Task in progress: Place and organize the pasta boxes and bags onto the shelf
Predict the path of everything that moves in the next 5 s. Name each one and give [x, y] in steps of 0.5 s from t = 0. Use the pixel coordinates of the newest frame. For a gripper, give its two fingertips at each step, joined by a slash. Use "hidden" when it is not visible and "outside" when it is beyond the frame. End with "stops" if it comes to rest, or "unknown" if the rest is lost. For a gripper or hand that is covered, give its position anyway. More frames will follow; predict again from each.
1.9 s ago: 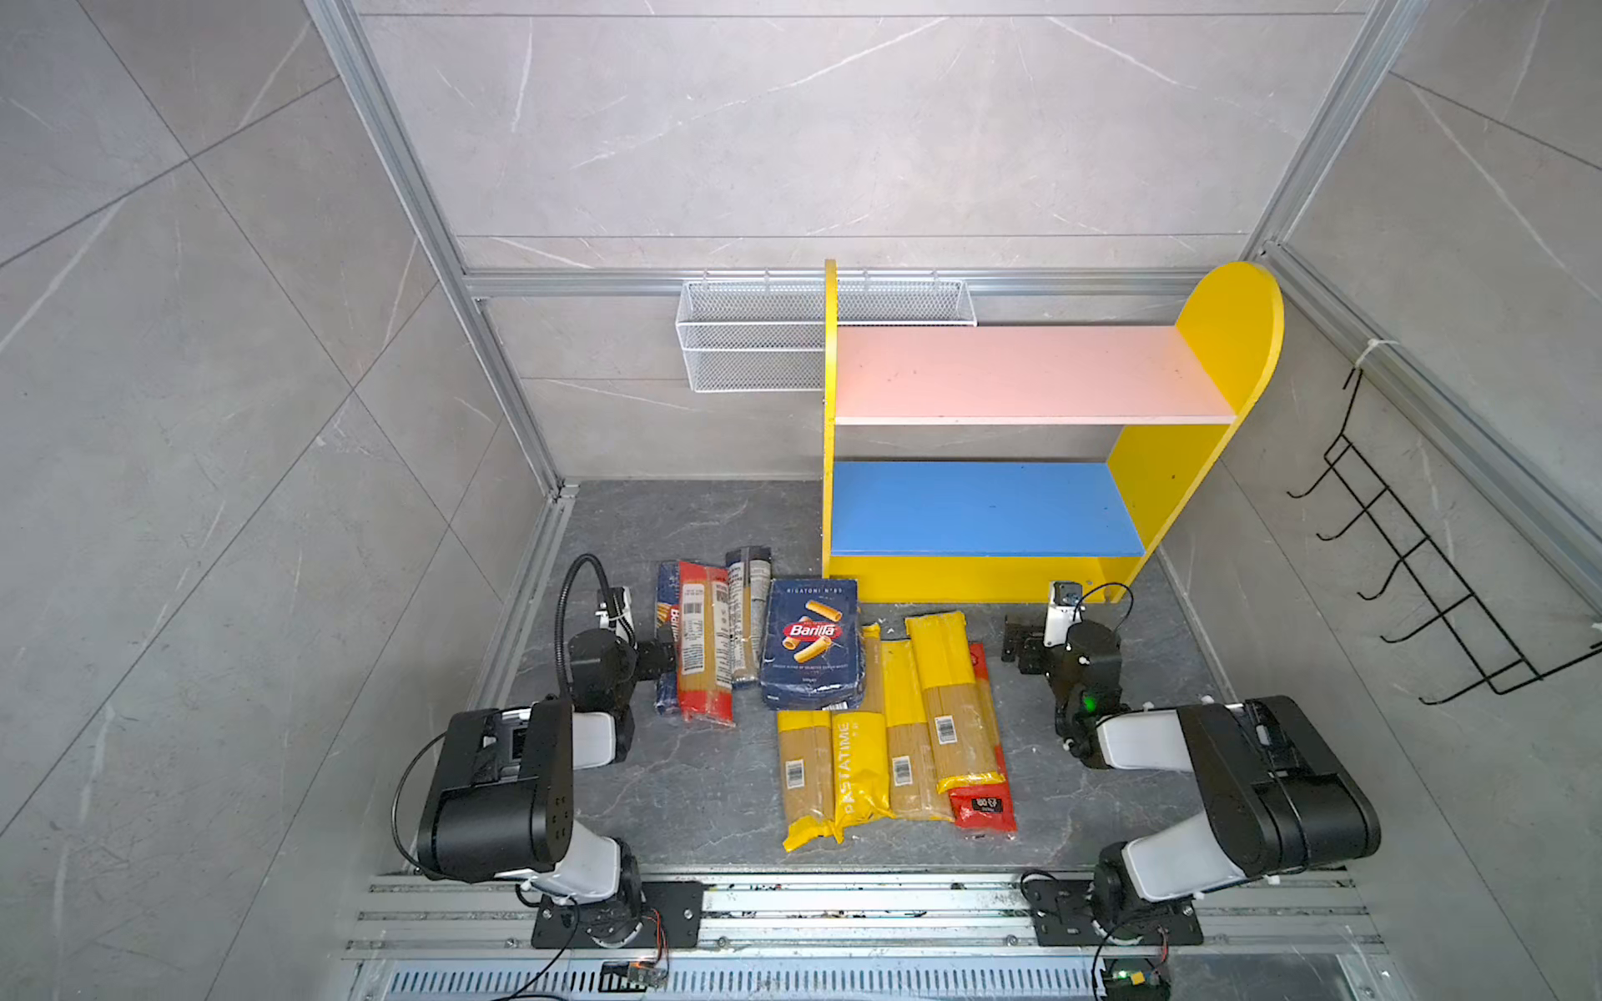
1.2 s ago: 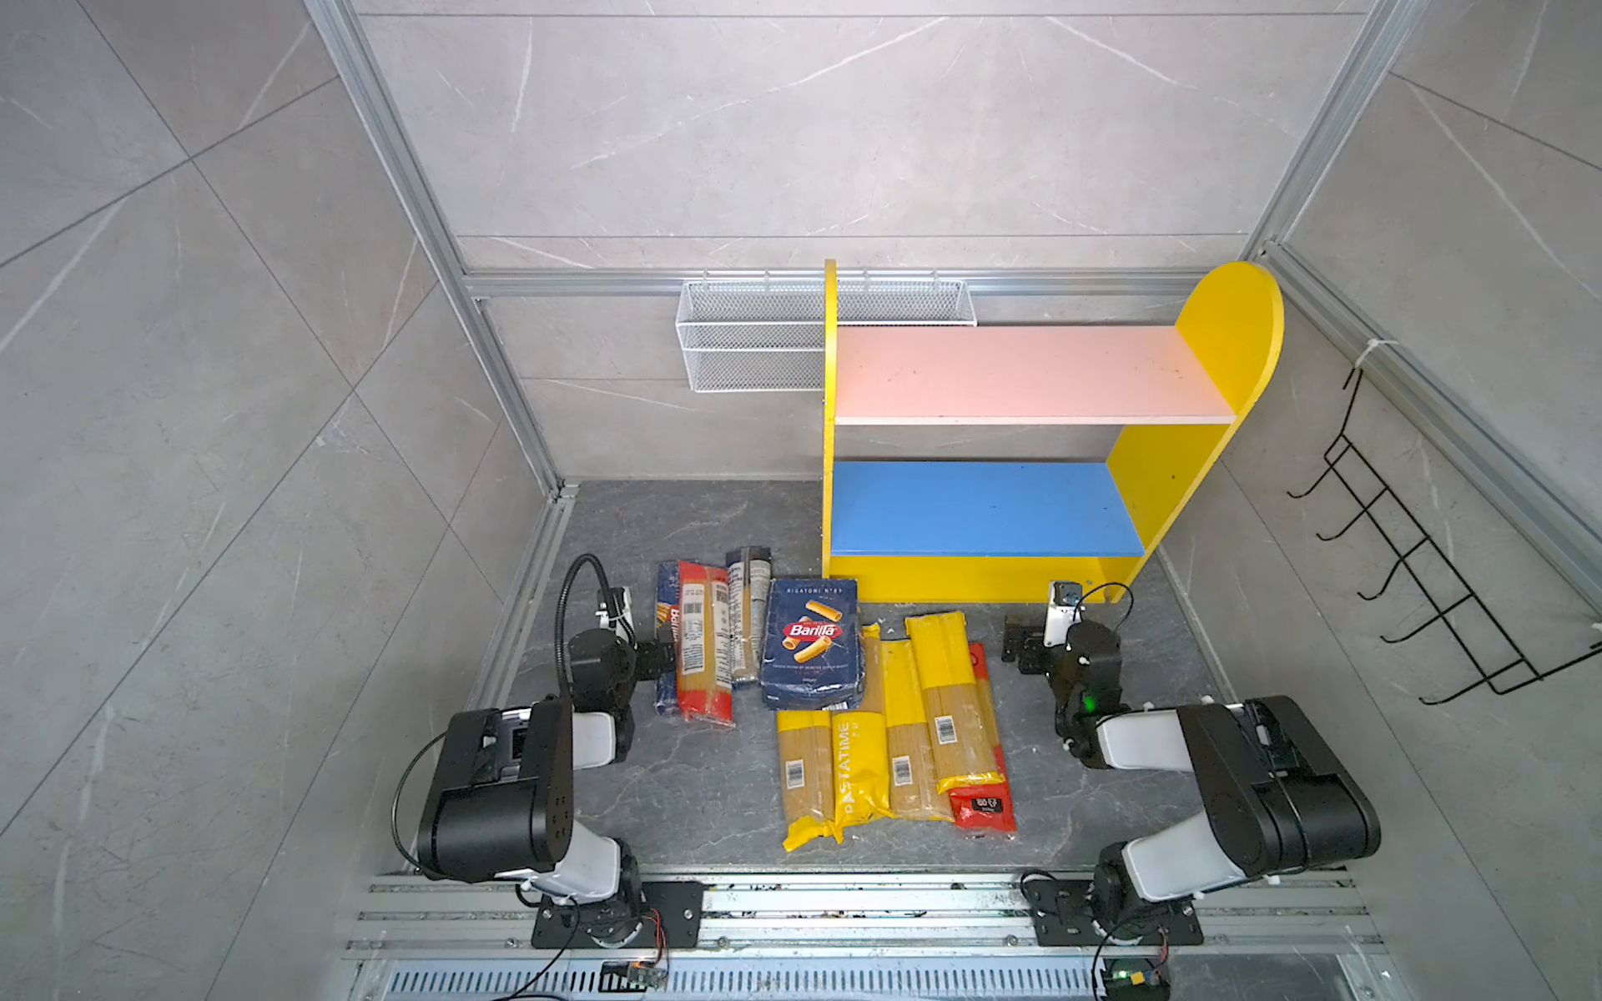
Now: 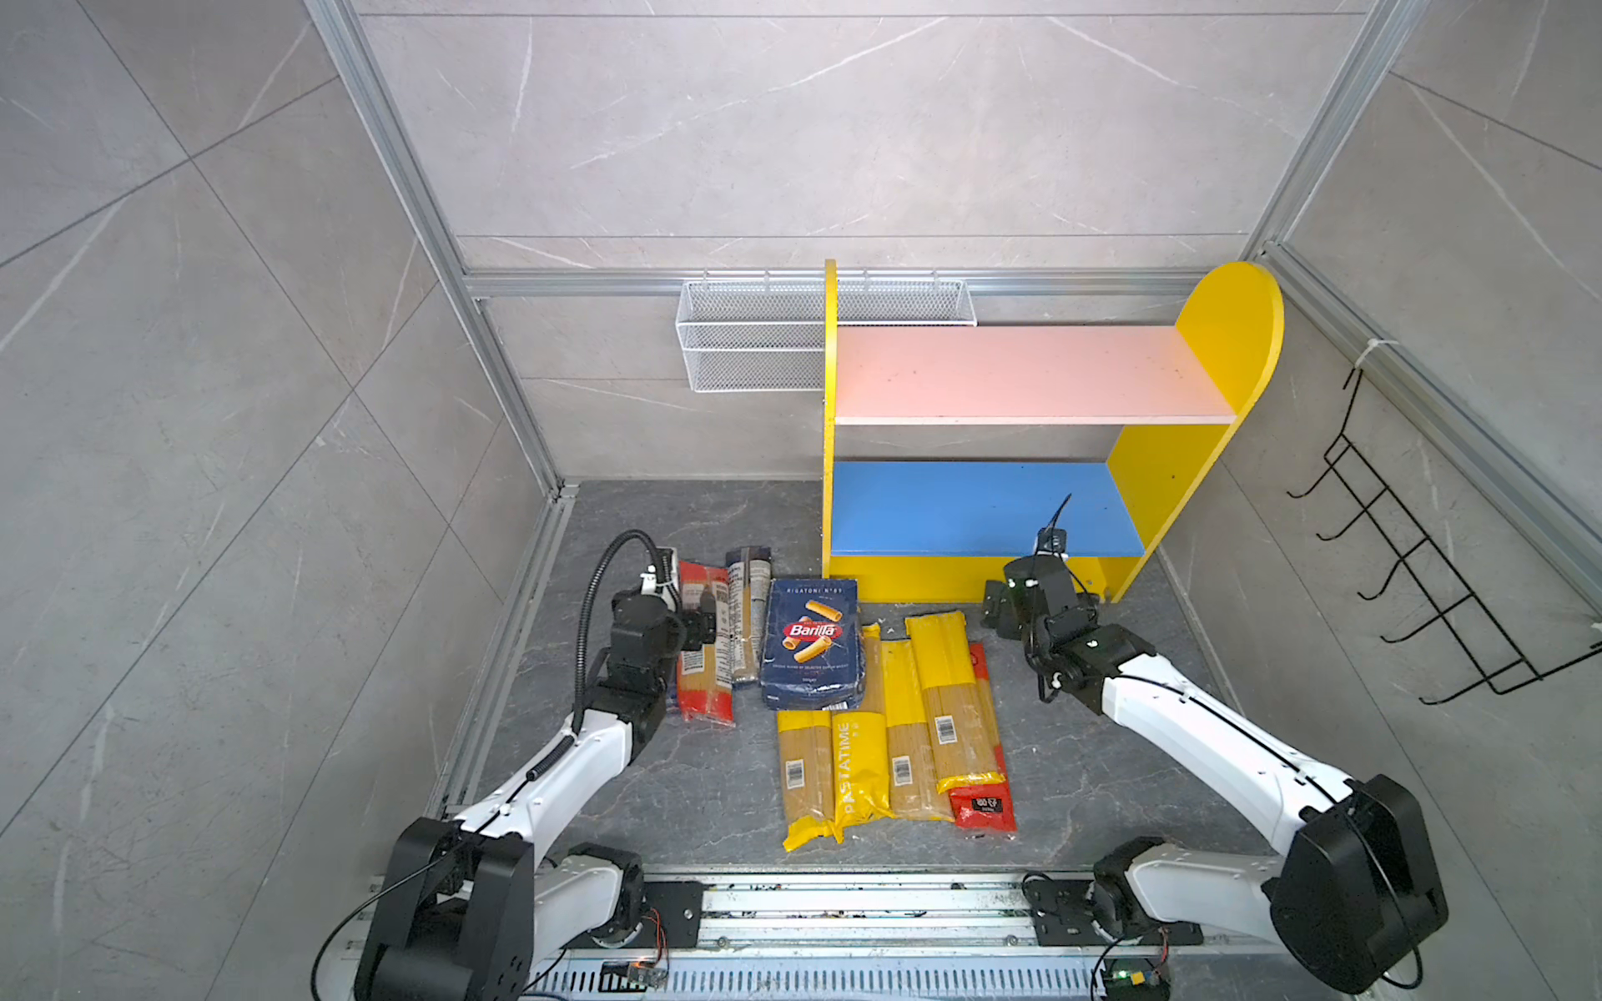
yellow-topped spaghetti bag: [954, 701] [954, 701] [954, 701] [954, 701] [951, 696] [949, 706] [946, 716] [946, 701] [937, 638] [921, 578] [893, 527]
robot's left gripper: [647, 582]/[706, 585] [743, 611]/[808, 627] [784, 622]/[848, 647] [799, 632]/[860, 657] [789, 639]/[852, 663] [756, 642]/[823, 663] [744, 646]/[811, 665] [742, 646]/[809, 664] stops
robot's right gripper: [1000, 589]/[1069, 598] [934, 671]/[1001, 668] [928, 709]/[994, 704] [926, 728]/[990, 722] [928, 722]/[969, 718] [935, 729]/[965, 728] [930, 738]/[958, 738] [927, 721]/[953, 722] [918, 668]/[943, 670] [907, 599]/[931, 603] [873, 538]/[894, 543]

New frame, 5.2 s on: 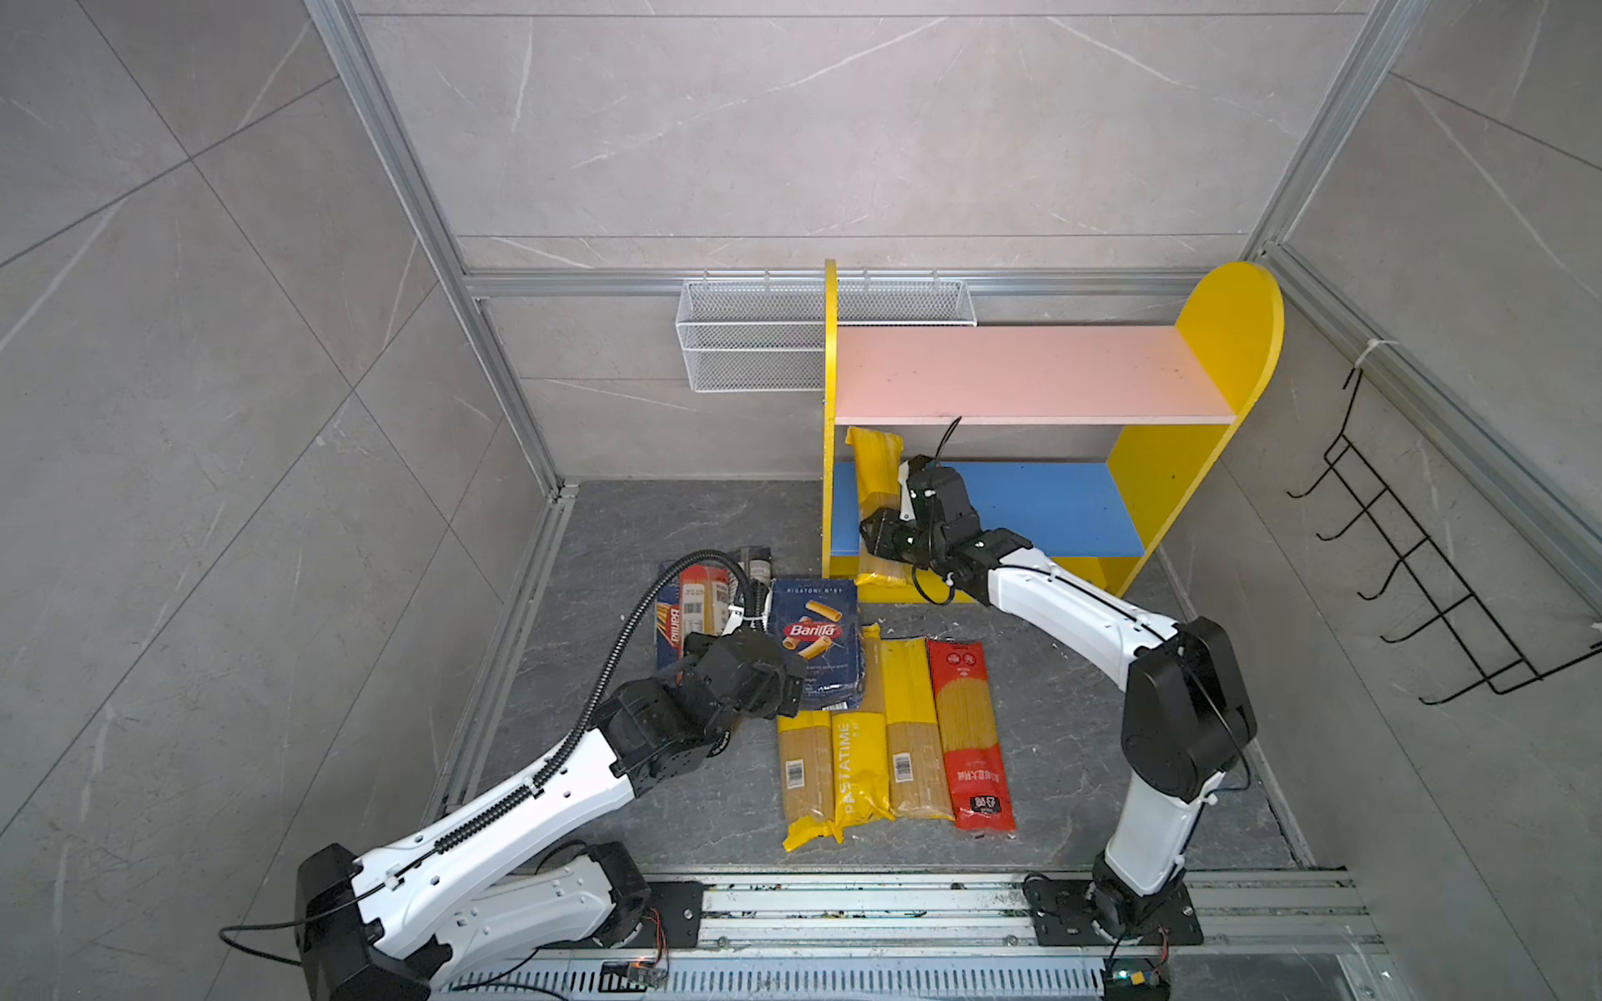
robot's left gripper: [727, 642]/[796, 656] [720, 637]/[790, 651] [709, 636]/[781, 648] [712, 652]/[782, 661] [754, 679]/[818, 689] [792, 702]/[856, 718] [803, 702]/[866, 719] [798, 698]/[861, 715] [785, 695]/[849, 711] stops
robot's right gripper: [862, 525]/[883, 530] [847, 512]/[879, 520] [848, 499]/[883, 509] [897, 539]/[937, 550] [944, 658]/[992, 674] [958, 715]/[1011, 739] [953, 743]/[1009, 763] [942, 750]/[999, 766] [946, 745]/[971, 753] [940, 743]/[959, 751] [943, 727]/[958, 735]

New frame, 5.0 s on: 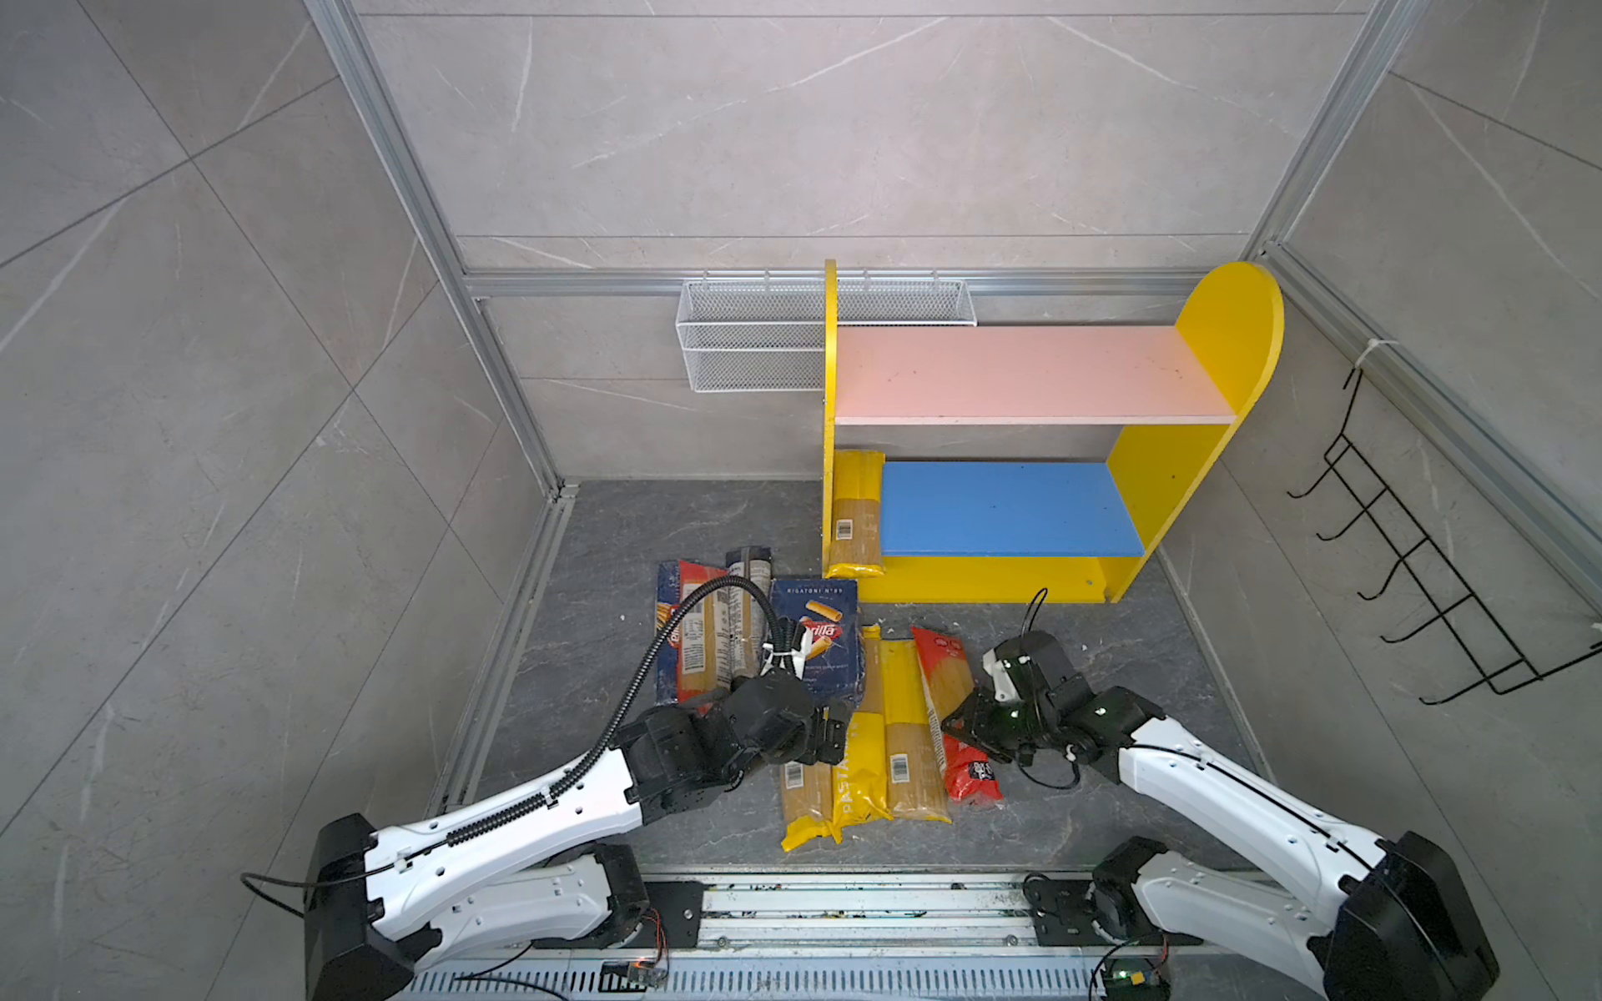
red spaghetti bag: [956, 716] [949, 693] [946, 663] [941, 611] [935, 544] [926, 505] [909, 503] stops
robot's left gripper: [785, 691]/[851, 706] [785, 674]/[853, 690] [784, 663]/[853, 679] [784, 647]/[854, 666] [781, 624]/[850, 641] [783, 618]/[849, 630] [779, 625]/[843, 637] [761, 637]/[825, 645] [743, 678]/[805, 684] [761, 720]/[821, 730] [781, 728]/[842, 743]
robot's right gripper: [943, 727]/[958, 735] [936, 706]/[947, 715] [936, 674]/[944, 684] [933, 621]/[940, 631] [924, 548]/[932, 558] [916, 505]/[924, 513] [905, 491]/[925, 515] [925, 502]/[950, 525] [943, 596]/[977, 620] [920, 706]/[963, 718] [906, 741]/[953, 747]

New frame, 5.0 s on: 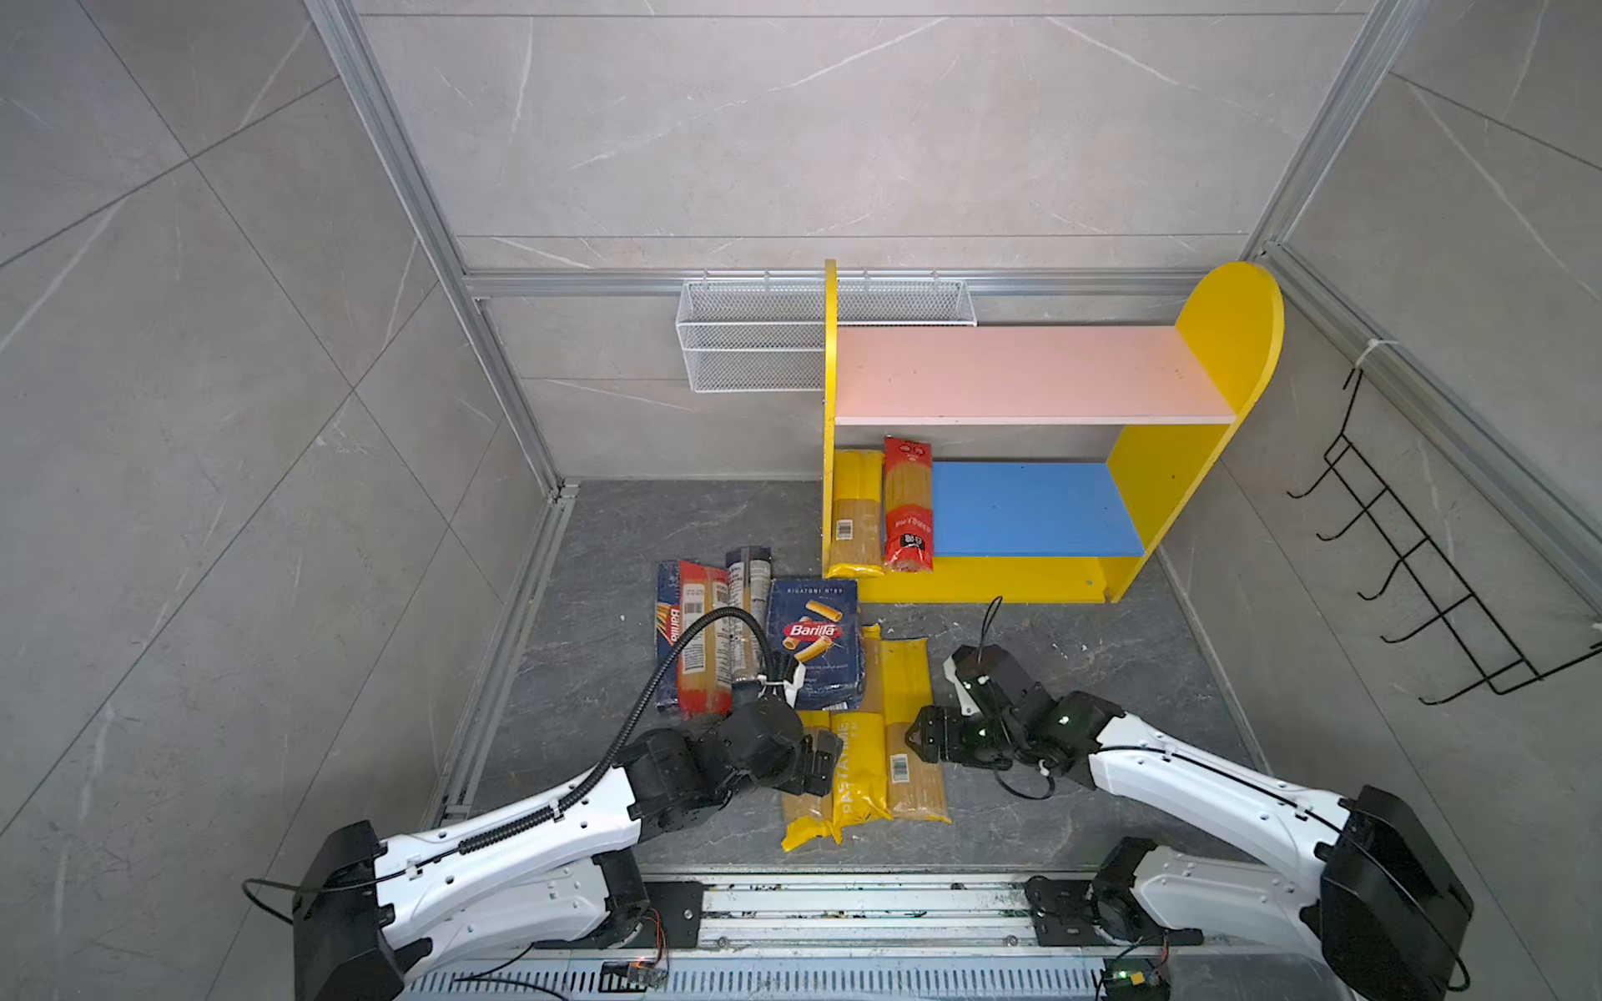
yellow-topped spaghetti bag: [911, 731] [911, 731] [911, 731] [915, 729] [926, 724] [929, 723] [903, 712] [906, 715] [922, 726] [929, 737] [952, 709]
robot's left gripper: [780, 728]/[842, 743] [787, 716]/[850, 730] [790, 708]/[854, 722] [776, 704]/[840, 717] [761, 708]/[826, 720] [757, 709]/[821, 720] [756, 712]/[820, 722] [740, 714]/[804, 722] [744, 691]/[811, 699] [756, 665]/[826, 676] [771, 642]/[842, 653]
robot's right gripper: [907, 740]/[954, 746] [890, 754]/[938, 757] [880, 747]/[929, 749] [878, 749]/[929, 747] [906, 743]/[959, 739] [903, 747]/[958, 741] [886, 736]/[922, 733] [892, 740]/[917, 739] [905, 741]/[924, 747] [913, 755]/[929, 762] [937, 717]/[950, 726]

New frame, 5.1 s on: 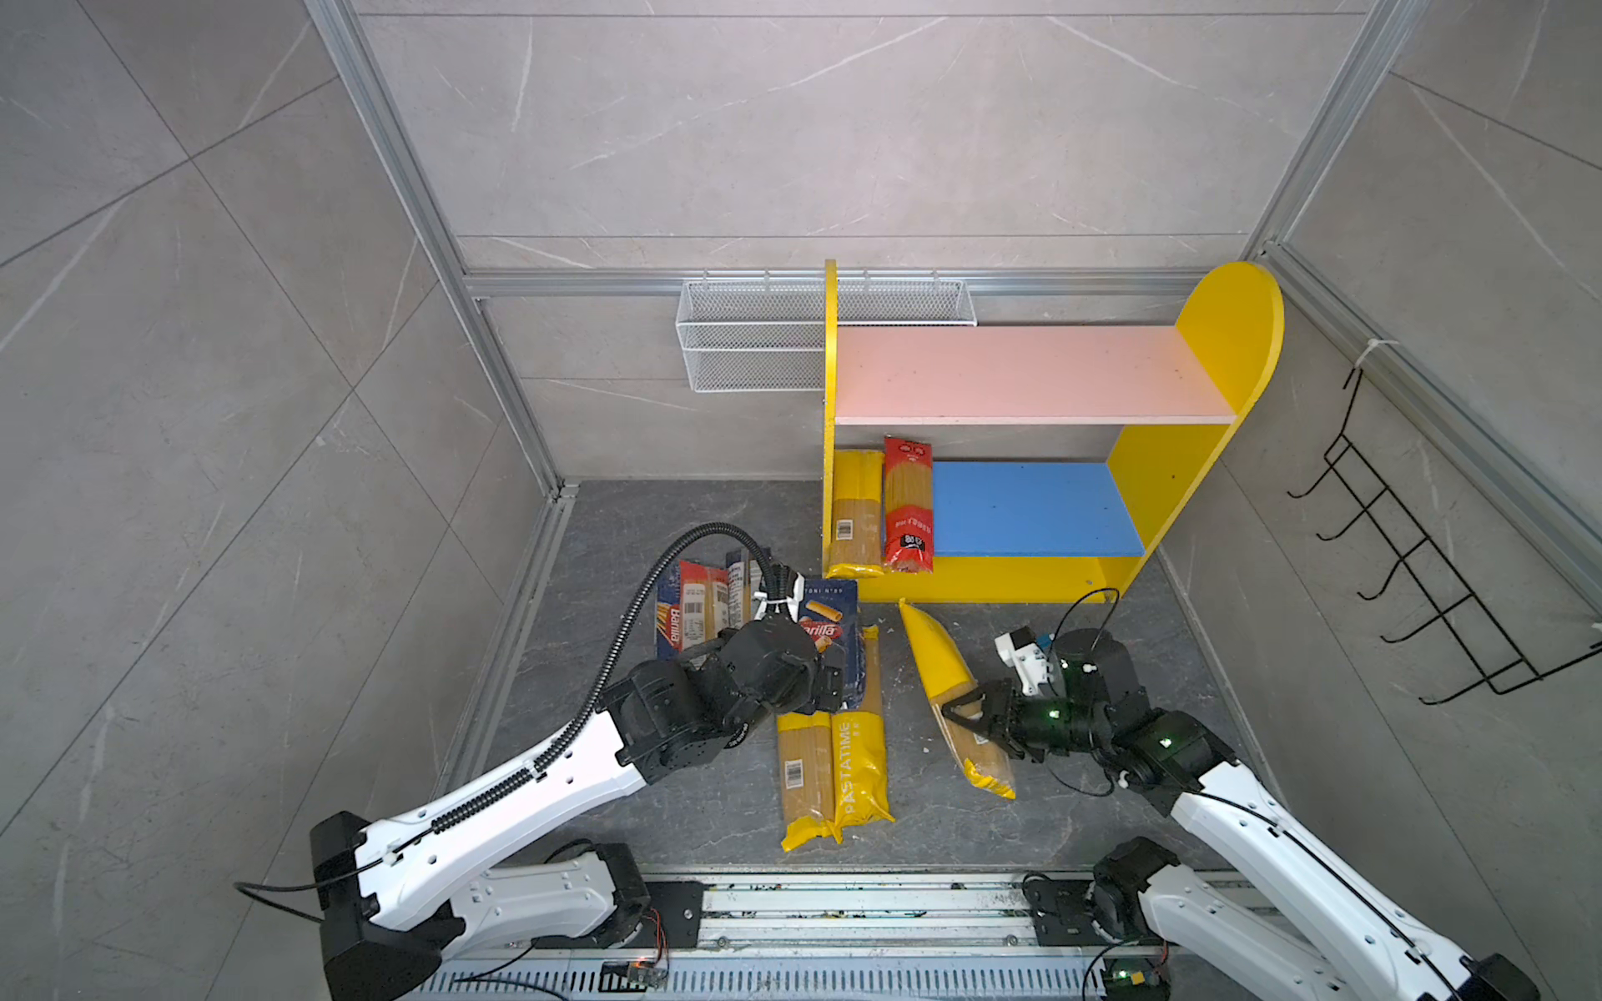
yellow-topped spaghetti bag: [956, 703] [984, 628] [989, 516] [975, 497] [966, 501] stops
robot's left gripper: [770, 641]/[841, 652] [758, 628]/[829, 636] [735, 622]/[801, 623] [733, 617]/[797, 618] [727, 627]/[792, 628] [715, 637]/[779, 637] [700, 682]/[761, 677] [696, 713]/[754, 702] [686, 730]/[743, 715] stops
robot's right gripper: [943, 711]/[955, 721] [966, 630]/[975, 644] [973, 519]/[981, 534] [963, 495]/[974, 507] [953, 496]/[974, 517] [968, 492]/[996, 514] [952, 594]/[988, 610] [897, 718]/[940, 720] [854, 762]/[903, 755] [834, 759]/[886, 747] [843, 756]/[892, 745]

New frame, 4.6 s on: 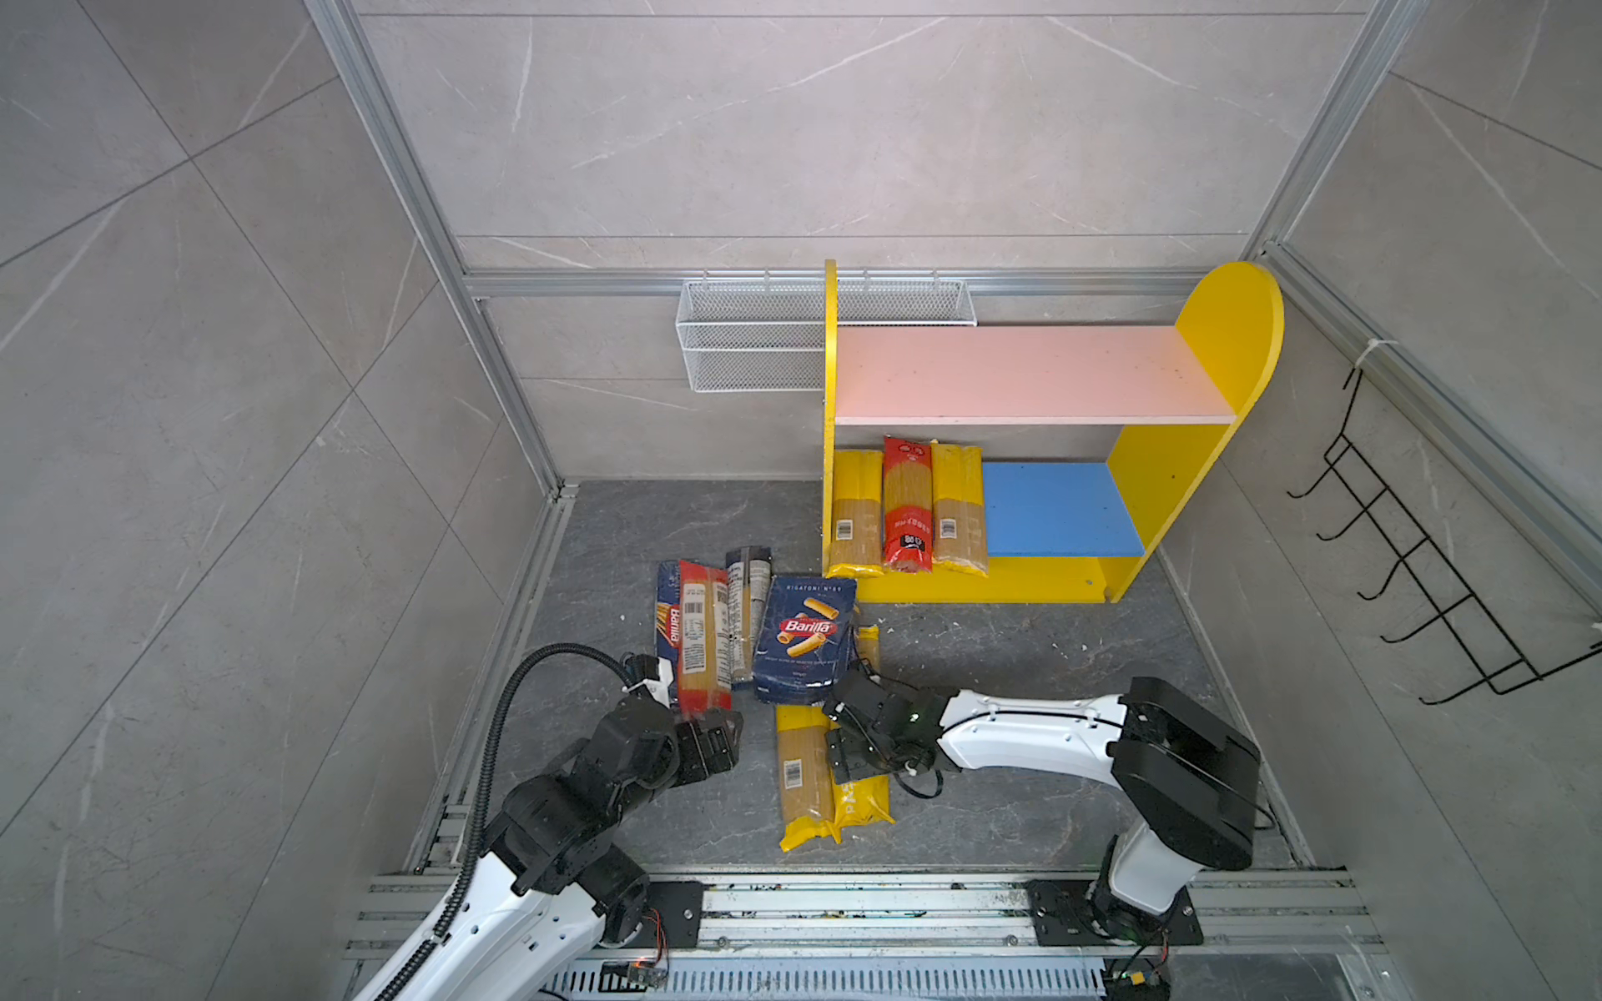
yellow pasta bag with white lettering: [859, 728] [869, 723] [885, 723] [887, 725] [886, 722] [909, 746] [941, 755] [952, 720] [969, 636] [1011, 568] [1026, 508]
robot's left gripper: [685, 731]/[742, 716] [686, 733]/[744, 717] [688, 732]/[746, 716] [687, 734]/[745, 718] [686, 735]/[744, 718] [688, 731]/[746, 713] [696, 701]/[756, 684] [706, 677]/[766, 662] [700, 656]/[763, 643] [705, 638]/[770, 629] [719, 620]/[785, 614]
robot's right gripper: [834, 758]/[887, 745] [855, 756]/[905, 745] [875, 759]/[931, 747] [861, 742]/[916, 729] [869, 724]/[890, 722] [890, 751]/[909, 751] [921, 757]/[934, 761] [934, 713]/[942, 720] [949, 622]/[953, 631] [994, 552]/[999, 562] [1011, 491]/[1017, 501]

